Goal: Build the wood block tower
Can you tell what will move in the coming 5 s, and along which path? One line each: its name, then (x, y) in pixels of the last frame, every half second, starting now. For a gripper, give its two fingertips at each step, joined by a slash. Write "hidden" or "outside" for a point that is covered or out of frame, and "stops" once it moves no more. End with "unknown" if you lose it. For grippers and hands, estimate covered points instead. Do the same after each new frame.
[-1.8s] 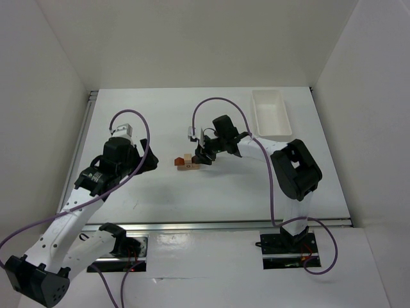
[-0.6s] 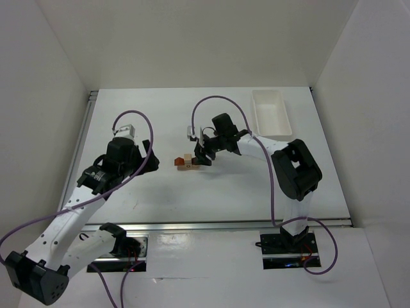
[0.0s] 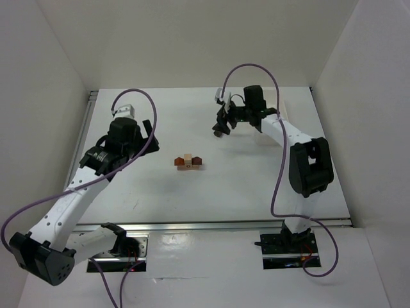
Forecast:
dark brown wood block: (218, 133) (218, 133) (218, 133) (222, 131) hidden (260, 170) (260, 170) (260, 170) hidden hidden hidden
robot's left gripper: (135, 147)/(157, 141) (138, 145)/(160, 141) (137, 144)/(159, 141) (137, 147)/(159, 144) (137, 150)/(159, 146) (140, 150)/(161, 147) (142, 151)/(163, 148) (145, 153)/(166, 151) (151, 157)/(172, 157) (153, 161)/(174, 161) (153, 165)/(174, 166)
robot's right gripper: (212, 129)/(216, 115) (217, 140)/(223, 128) (218, 136)/(221, 130) (225, 134)/(228, 129) (247, 151)/(247, 144) (259, 162)/(258, 154) (247, 153)/(247, 135) (251, 155)/(250, 137) (261, 184)/(256, 166) (262, 183)/(258, 166) (260, 173)/(258, 164)

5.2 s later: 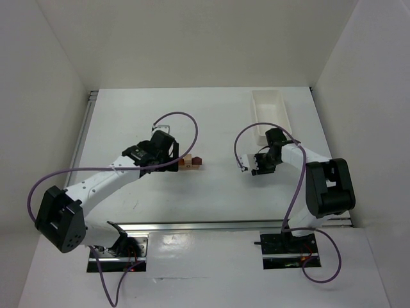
dark brown wood block: hidden hidden (238, 147) (213, 148) hidden hidden hidden hidden hidden hidden hidden
robot's left gripper: (152, 164)/(173, 165) (147, 163)/(169, 162) (139, 166)/(162, 162) (135, 167)/(157, 162) stops
robot's right gripper: (260, 172)/(258, 165) (254, 170)/(253, 163) (235, 149)/(235, 142) (208, 152)/(207, 145) (189, 157)/(188, 149) (188, 157)/(187, 150) (185, 160)/(184, 152) stops

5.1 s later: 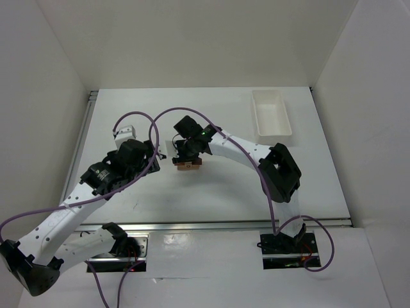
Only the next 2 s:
robot's left gripper: (133, 167)/(155, 161) (133, 167)/(155, 161) (133, 167)/(156, 161) (128, 164)/(151, 157) (125, 141)/(147, 132)
robot's right gripper: (185, 160)/(184, 152) (185, 160)/(184, 152) (186, 166)/(182, 146) (189, 132)/(196, 111) (220, 124)/(236, 120)

